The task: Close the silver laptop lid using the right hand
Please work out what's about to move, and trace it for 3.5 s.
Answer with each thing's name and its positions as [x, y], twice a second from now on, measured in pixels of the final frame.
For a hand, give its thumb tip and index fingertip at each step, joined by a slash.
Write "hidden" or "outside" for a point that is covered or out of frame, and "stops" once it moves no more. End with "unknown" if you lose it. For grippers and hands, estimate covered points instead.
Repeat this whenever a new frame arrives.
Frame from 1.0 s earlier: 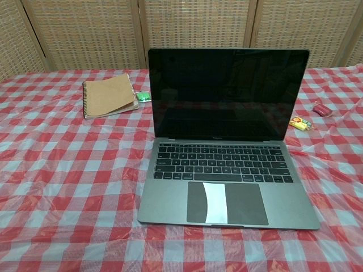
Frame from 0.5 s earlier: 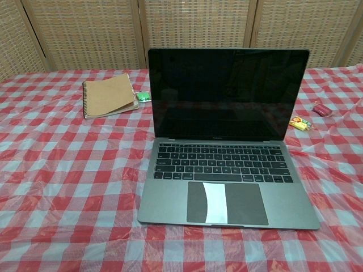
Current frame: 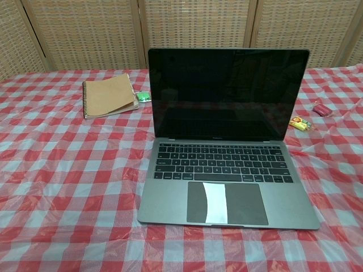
silver laptop: [227, 140] [227, 140] [227, 141] [228, 147] [229, 167] [228, 184] stops
right robot hand: outside [288, 24]/[257, 31] [262, 39]/[240, 51] [256, 46]/[233, 66] [254, 90]/[232, 114] [263, 153]/[244, 176] [277, 162]/[258, 180] [280, 120]/[252, 135]

